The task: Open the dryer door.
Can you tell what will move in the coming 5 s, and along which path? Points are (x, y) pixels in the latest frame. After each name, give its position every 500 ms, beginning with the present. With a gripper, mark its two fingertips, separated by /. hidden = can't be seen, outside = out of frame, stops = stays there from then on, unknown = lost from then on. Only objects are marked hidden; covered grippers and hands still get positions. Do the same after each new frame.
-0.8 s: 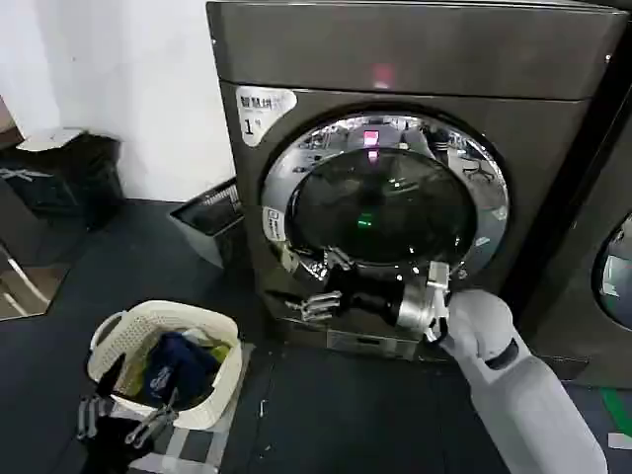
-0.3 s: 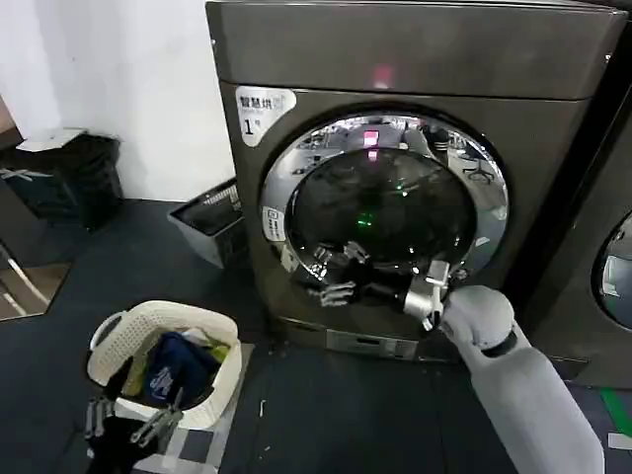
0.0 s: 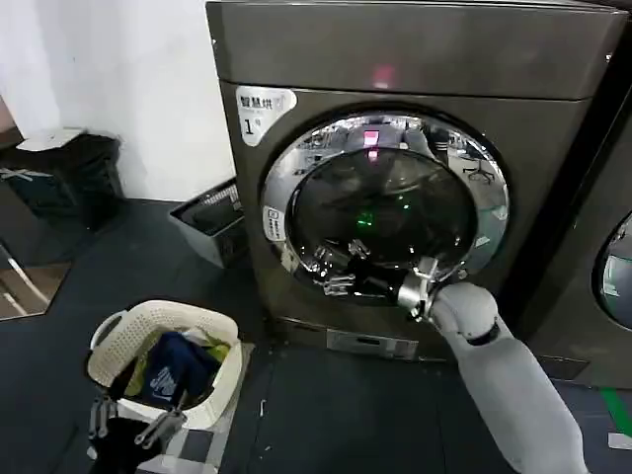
round glass dryer door: (384, 207) (384, 207) (384, 207) (384, 224) (383, 242) (383, 259) (405, 282) (435, 310) (477, 326) (524, 327) (571, 329)
robot's left gripper: (141, 375)/(189, 380) (141, 375)/(190, 381) (139, 378)/(187, 381) (132, 373)/(179, 373) (141, 376)/(185, 377) (156, 335)/(188, 344) (201, 286)/(224, 301) (311, 284)/(327, 309) (374, 317)/(388, 354) (443, 346)/(458, 389) (492, 333)/(512, 375)
robot's right gripper: (294, 272)/(313, 242) (282, 264)/(300, 237) (268, 255)/(288, 231) (259, 258)/(277, 234) (265, 304)/(274, 273) (308, 391)/(300, 345) (373, 410)/(367, 354) (490, 348)/(518, 312) outside outside outside

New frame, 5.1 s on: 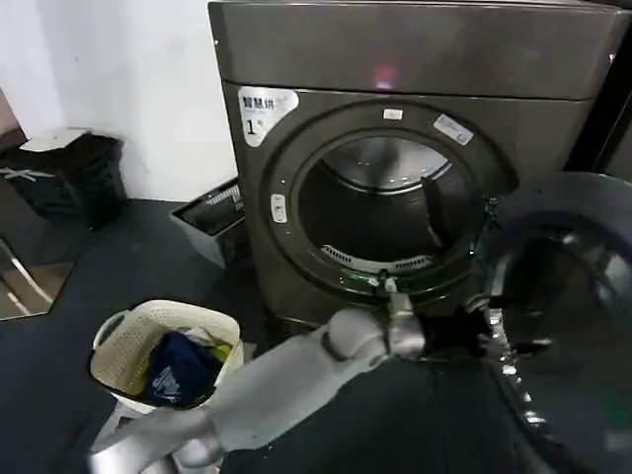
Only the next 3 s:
round glass dryer door: (581, 329) (589, 315) (598, 302) (606, 288) stops
robot's left gripper: (503, 325)/(526, 367) (532, 295)/(564, 334) (460, 259)/(491, 288) (320, 279)/(341, 306) (231, 333)/(242, 366) (138, 351)/(145, 385) (129, 356)/(133, 391)

